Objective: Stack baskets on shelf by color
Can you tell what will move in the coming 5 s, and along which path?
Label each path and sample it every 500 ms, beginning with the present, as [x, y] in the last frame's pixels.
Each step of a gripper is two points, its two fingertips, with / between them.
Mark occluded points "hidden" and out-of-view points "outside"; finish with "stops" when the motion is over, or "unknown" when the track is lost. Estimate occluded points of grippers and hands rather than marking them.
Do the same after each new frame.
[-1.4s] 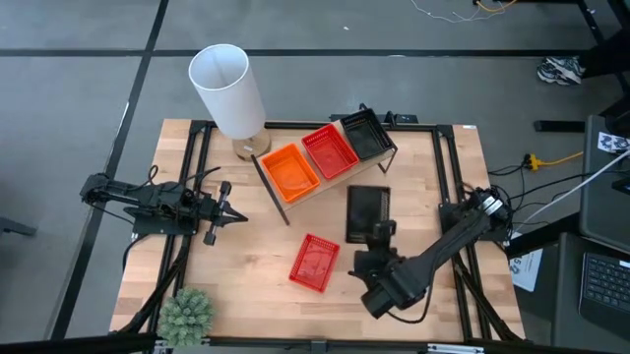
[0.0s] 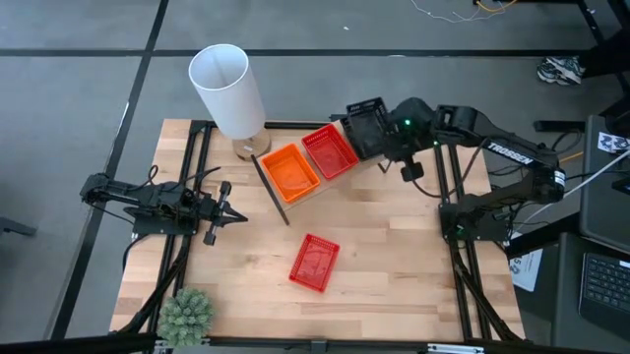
robot's right gripper: [382, 152]/[382, 152] [382, 149]/[382, 149] [380, 150]/[380, 148] [381, 151]/[379, 144] [377, 163]/[375, 156] [367, 144]/[369, 138] [360, 150]/[362, 144] [318, 250]/[317, 243] [299, 278]/[299, 271] [301, 287]/[302, 281] [310, 281]/[311, 280]

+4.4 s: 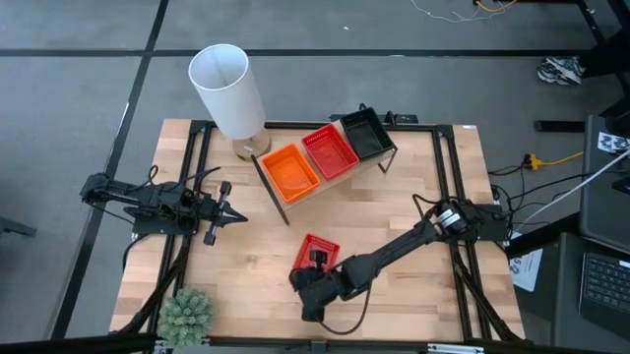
red plastic basket: [314, 263] [315, 260] [320, 234] [328, 193] [342, 139] [356, 99] [345, 122] [334, 141] [332, 144] [330, 146] [328, 148]
robot's right gripper: [298, 287]/[299, 281] [310, 283]/[311, 278] [316, 282]/[316, 282] [327, 232]/[327, 232] [339, 149]/[339, 149] [370, 110]/[370, 110] [351, 147]/[351, 147] [344, 167]/[344, 167] [341, 168]/[341, 168] [341, 169]/[340, 168] [340, 165]/[338, 159]

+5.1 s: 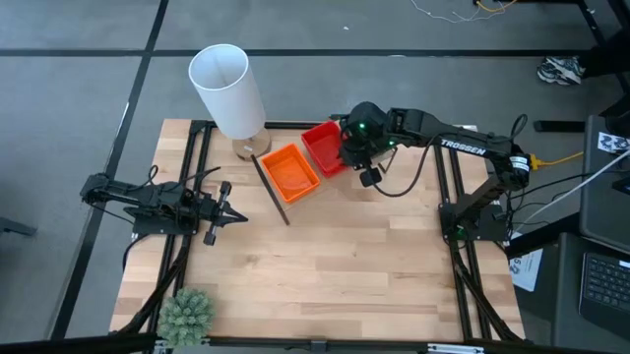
robot's right gripper: [340, 166]/[338, 160] [348, 175]/[347, 169] [349, 221]/[349, 215] [369, 241]/[369, 235] [382, 258]/[380, 253] [381, 259]/[379, 253] [381, 258]/[379, 252] [386, 255]/[384, 249] [397, 239]/[396, 233] [396, 231]/[394, 226] [398, 223]/[397, 217]

